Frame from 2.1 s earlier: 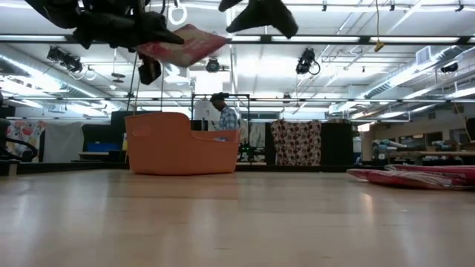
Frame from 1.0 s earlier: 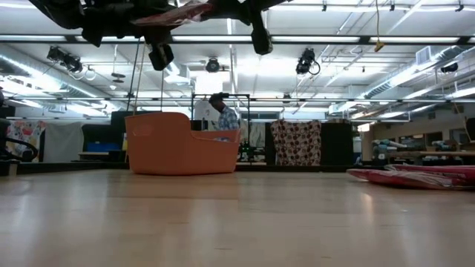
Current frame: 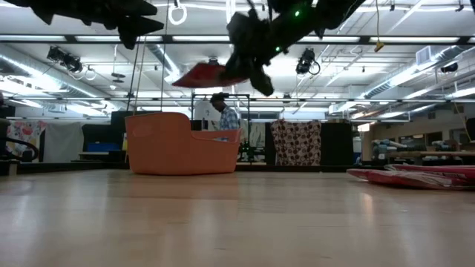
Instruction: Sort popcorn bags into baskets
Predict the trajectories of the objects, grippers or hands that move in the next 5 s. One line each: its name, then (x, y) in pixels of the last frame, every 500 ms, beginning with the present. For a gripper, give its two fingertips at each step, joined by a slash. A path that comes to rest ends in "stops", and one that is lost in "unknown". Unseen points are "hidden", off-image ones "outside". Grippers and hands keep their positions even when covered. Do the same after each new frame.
red popcorn bag: (210, 76) (196, 111) (202, 138) stops
red popcorn bag: (453, 171) (453, 171) (453, 171) (453, 171) (453, 171) (453, 171) (410, 172) (383, 172) (380, 172) (376, 171) (373, 167)
red popcorn bag: (459, 177) (459, 177) (459, 177) (459, 177) (459, 177) (459, 177) (420, 177) (395, 177) (391, 177) stops
red popcorn bag: (409, 179) (409, 179) (409, 179) (409, 179) (409, 179) (409, 179) (363, 178) (333, 178) (328, 178) (324, 178) (323, 178)
robot's left gripper: (165, 26)/(160, 12) (147, 37)/(139, 22) (136, 31)/(122, 11) (136, 39)/(123, 19) (136, 41)/(123, 21) (136, 46)/(123, 27) (136, 46)/(123, 26) (137, 48)/(124, 29) (138, 50)/(126, 31) stops
robot's right gripper: (220, 77)/(219, 75) (202, 109)/(202, 107) (196, 130)/(195, 124) (224, 106)/(224, 101) (318, 122)/(318, 123) (434, 143)/(432, 142) (469, 178)/(465, 176) (302, 131)/(304, 133) (323, 149)/(327, 146) (346, 175)/(354, 167) (358, 181)/(359, 178)

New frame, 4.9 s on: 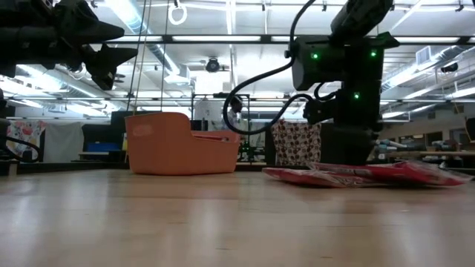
red popcorn bag: (377, 171) (356, 155) (283, 109) (242, 113) (210, 130) (204, 136) stops
red popcorn bag: (389, 177) (390, 177) (390, 177) (390, 177) (390, 177) (390, 177) (390, 177) (393, 178) (396, 175) (357, 152) (279, 120)
robot's left gripper: (137, 52)/(126, 34) (137, 52)/(126, 34) (138, 53)/(126, 34) (138, 46)/(127, 27) (139, 38)/(127, 21) (142, 43)/(134, 29) (142, 40)/(134, 25) (141, 35)/(132, 22) (125, 32)/(116, 20) (126, 37)/(117, 26) (126, 39)/(117, 28)
robot's right gripper: (357, 182)/(359, 177) (337, 155)/(337, 155) (276, 95)/(276, 95) (213, 98)/(213, 98) (205, 122)/(204, 116) (250, 119)/(251, 113) (313, 143)/(316, 139) (353, 173)/(358, 165) (366, 183)/(367, 180) (344, 148)/(344, 148) (257, 111)/(257, 111)

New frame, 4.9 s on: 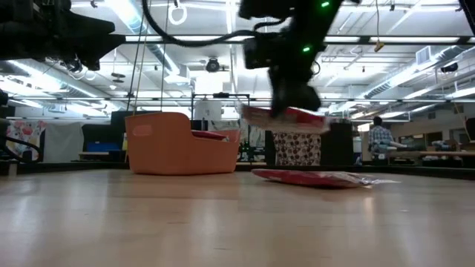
red popcorn bag: (285, 119) (256, 124) (226, 128) (203, 132) stops
red popcorn bag: (317, 179) (317, 179) (317, 179) (317, 179) (317, 179) (317, 179) (311, 173) (280, 142) (250, 111) (211, 110) (210, 127)
robot's left gripper: (126, 39)/(117, 28) (126, 34)/(119, 23) (123, 17)/(118, 11) (124, 22)/(121, 17) (125, 26)/(123, 23) (125, 27)/(124, 23) (125, 27)/(123, 22) (126, 32)/(124, 26) (127, 36)/(125, 28) (127, 36)/(123, 28) (125, 30)/(125, 25)
robot's right gripper: (272, 115)/(272, 115) (219, 99)/(219, 98) (195, 111)/(195, 111) (195, 129)/(192, 123) (212, 115)/(213, 110) (248, 155)/(257, 153) (279, 183)/(290, 177) (289, 180)/(290, 179) (241, 110)/(240, 108) (202, 108)/(200, 106) (202, 117)/(198, 111)

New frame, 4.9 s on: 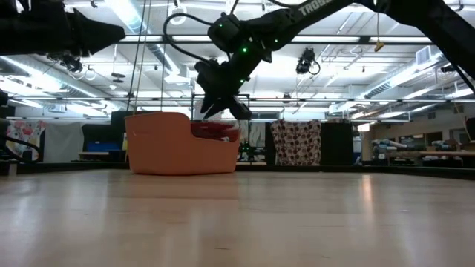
robot's left gripper: (127, 36)/(126, 31) (124, 27)/(125, 25) (123, 25)/(125, 24) (123, 25)/(125, 24) (125, 29)/(126, 28) (127, 36)/(124, 30) (123, 36)/(111, 23) (115, 31)/(98, 12) (115, 36)/(97, 15) (114, 37)/(96, 17) (114, 38)/(96, 20)
robot's right gripper: (203, 115)/(200, 110) (205, 115)/(201, 109) (219, 118)/(219, 113) (204, 120)/(204, 117) (212, 103)/(212, 99) (232, 98)/(232, 98) (269, 91)/(269, 91) (306, 79)/(306, 80) (337, 76)/(337, 77) (353, 71)/(353, 72) (356, 66)/(355, 66)

